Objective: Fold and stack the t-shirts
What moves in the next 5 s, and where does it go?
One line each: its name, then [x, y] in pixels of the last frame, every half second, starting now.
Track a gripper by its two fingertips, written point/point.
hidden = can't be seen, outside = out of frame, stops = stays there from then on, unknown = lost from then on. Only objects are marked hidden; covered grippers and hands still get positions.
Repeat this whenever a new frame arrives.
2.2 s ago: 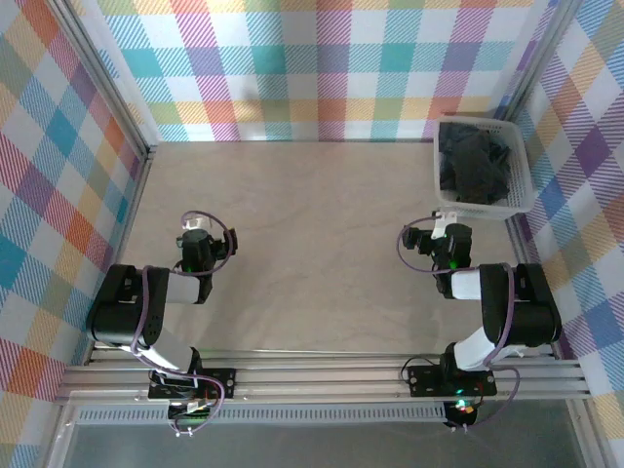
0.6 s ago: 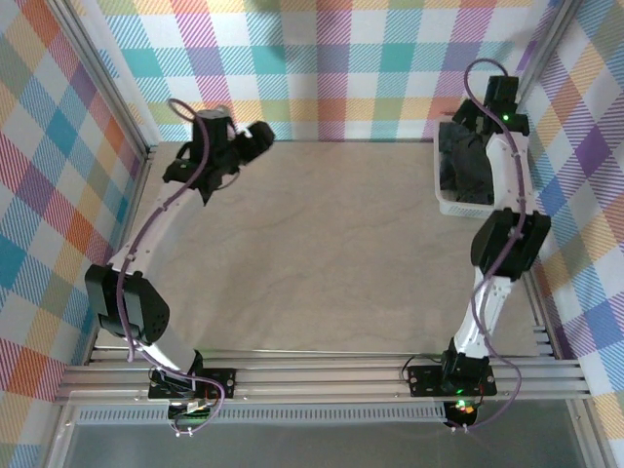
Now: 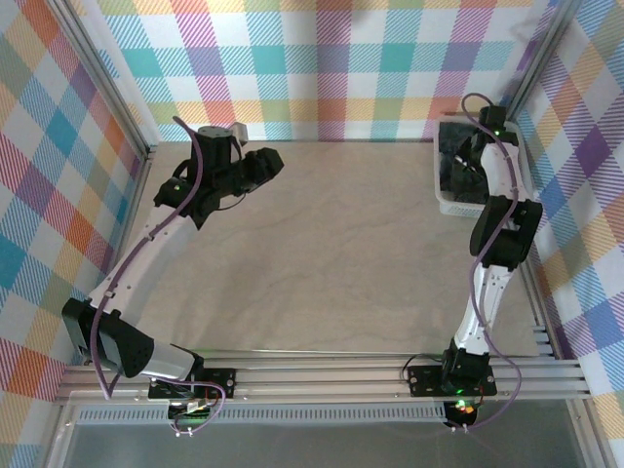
dark grey t-shirt: [475, 169] [468, 124] [375, 187] [307, 243] [307, 243] [307, 243] [307, 245] [307, 245] [308, 245] [308, 244] [311, 228]
robot's left gripper: [269, 168]/[280, 161] [276, 173]/[288, 164] [254, 175]/[272, 165] [258, 232]/[276, 223] [298, 266]/[316, 261] [311, 299]/[325, 300] [259, 269]/[259, 269] [253, 268]/[261, 264] [272, 288]/[287, 279] [294, 275]/[294, 275] [277, 255]/[277, 254]
robot's right gripper: [468, 163]/[468, 163] [470, 65]/[471, 66] [351, 115]/[356, 117] [354, 189]/[370, 199] [323, 206]/[337, 214] [303, 203]/[315, 210] [325, 217]/[327, 217] [343, 204]/[343, 204] [357, 207]/[357, 207] [322, 225]/[337, 231] [338, 212]/[338, 212]

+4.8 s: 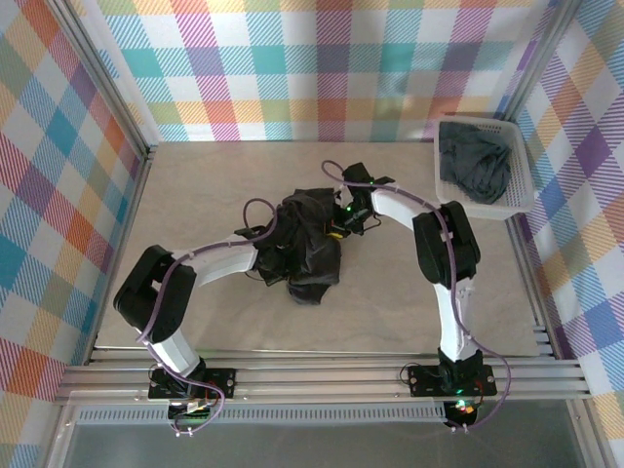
dark grey t-shirt: [308, 244] [327, 199] [327, 200] [293, 249] [291, 254] [290, 253] [295, 245] [303, 233] [303, 234] [303, 234] [308, 231]
robot's left gripper: [288, 271]/[289, 271] [273, 182]/[273, 182] [273, 116]/[273, 116] [211, 200]/[230, 191] [230, 300]/[247, 286] [238, 289]/[238, 288] [243, 225]/[243, 224] [222, 219]/[227, 216] [229, 261]/[238, 251] [253, 258]/[257, 254] [245, 221]/[245, 220]
robot's right gripper: [328, 233]/[328, 233] [365, 173]/[365, 173] [355, 171]/[355, 171] [298, 238]/[311, 242] [355, 232]/[369, 240] [365, 240]/[365, 240] [387, 199]/[387, 199] [396, 202]/[396, 202] [392, 204]/[392, 204] [391, 210]/[391, 210] [395, 181]/[395, 181]

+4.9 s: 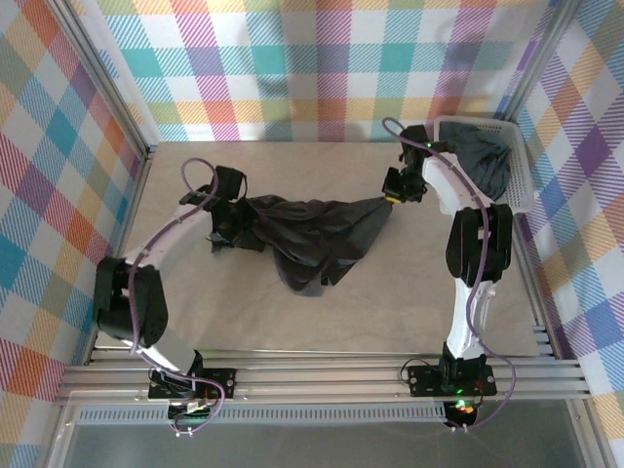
dark grey t-shirt: [304, 234] [325, 221] [332, 211] [309, 165] [314, 201] [314, 242] [314, 243] [315, 243] [316, 245] [319, 248] [321, 250]
robot's left gripper: [250, 226]/[250, 226] [229, 227]/[229, 226] [222, 214]/[222, 213] [202, 123]/[203, 122] [210, 242]/[214, 236] [219, 262]/[228, 252] [237, 279]/[246, 269] [232, 278]/[238, 272] [226, 274]/[227, 273] [227, 270]/[227, 269] [227, 269]/[228, 269]
robot's right gripper: [392, 198]/[392, 198] [410, 153]/[410, 153] [418, 138]/[418, 138] [415, 72]/[415, 72] [438, 192]/[438, 192] [426, 226]/[437, 234] [412, 241]/[423, 250] [424, 251]/[428, 256] [443, 277]/[450, 284] [431, 267]/[437, 273] [426, 274]/[434, 281]

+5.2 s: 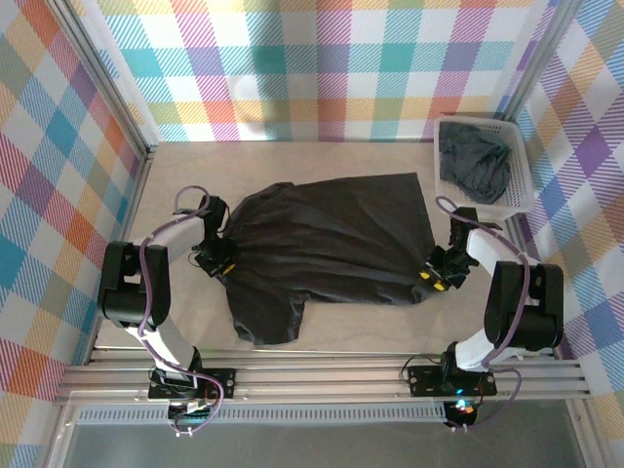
dark grey t-shirt: [321, 250] [321, 249] [321, 250] [319, 248] [310, 228] [311, 229] [311, 229] [313, 216] [300, 164] [290, 148] [290, 169]
robot's left gripper: [228, 269]/[228, 268] [228, 269]/[228, 269] [229, 266]/[229, 266] [230, 264]/[231, 263] [221, 232]/[229, 225] [204, 266]/[216, 255] [216, 245]/[222, 240] [224, 223]/[225, 222] [166, 108]/[166, 108] [98, 59]/[98, 58] [153, 70]/[153, 69]
robot's right gripper: [426, 277]/[434, 284] [436, 278]/[436, 278] [452, 287]/[452, 287] [433, 300]/[433, 300] [424, 245]/[424, 245] [432, 260]/[432, 260] [431, 263]/[431, 263] [429, 249]/[429, 249] [446, 121]/[446, 121] [493, 102]/[493, 102] [450, 87]/[450, 87]

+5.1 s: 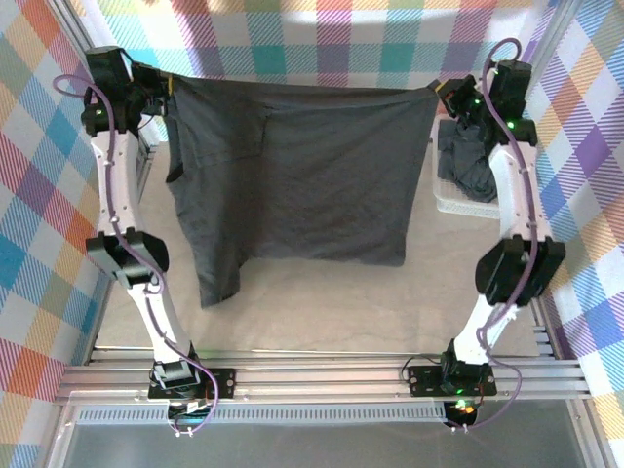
dark grey t-shirt: [290, 174] [298, 195] [306, 217] [308, 221] [308, 221] [308, 221] [308, 221] [307, 221] [303, 220] stops
robot's left gripper: [165, 78]/[165, 77] [136, 45]/[136, 44] [203, 248]/[211, 228] [227, 253]/[235, 241] [218, 228]/[224, 217] [200, 256]/[203, 247] [205, 263]/[209, 249] [213, 256]/[213, 255] [188, 248]/[188, 248] [182, 251]/[191, 238] [210, 299]/[218, 288]
robot's right gripper: [442, 88]/[442, 88] [483, 53]/[483, 53] [445, 234]/[454, 247] [409, 231]/[417, 237] [396, 232]/[402, 235] [407, 244]/[414, 247] [408, 242]/[415, 244] [410, 239]/[416, 241] [411, 247]/[418, 248] [415, 241]/[425, 244] [421, 263]/[432, 269]

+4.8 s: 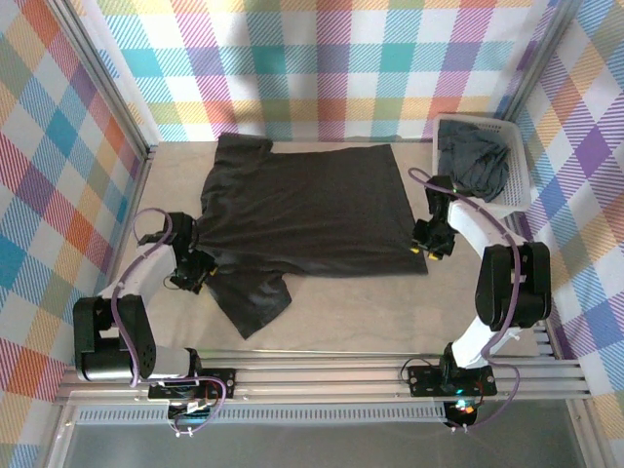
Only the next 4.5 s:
dark grey t-shirt: [299, 219] [299, 219] [299, 221] [299, 225] [300, 232] [302, 230] [304, 220] [305, 211] stops
robot's left gripper: [202, 285]/[211, 273] [222, 318]/[230, 306] [231, 315]/[231, 314] [230, 314]/[231, 314] [224, 329]/[224, 329] [230, 251]/[230, 251] [225, 202]/[225, 201] [223, 202]/[223, 201] [217, 209]/[223, 200] [193, 269]/[202, 253]
robot's right gripper: [418, 250]/[429, 255] [425, 266]/[435, 273] [420, 267]/[428, 274] [424, 270]/[424, 270] [428, 285]/[428, 285] [426, 258]/[426, 258] [423, 227]/[423, 227] [422, 226]/[422, 226] [416, 217]/[423, 222] [415, 242]/[430, 253]

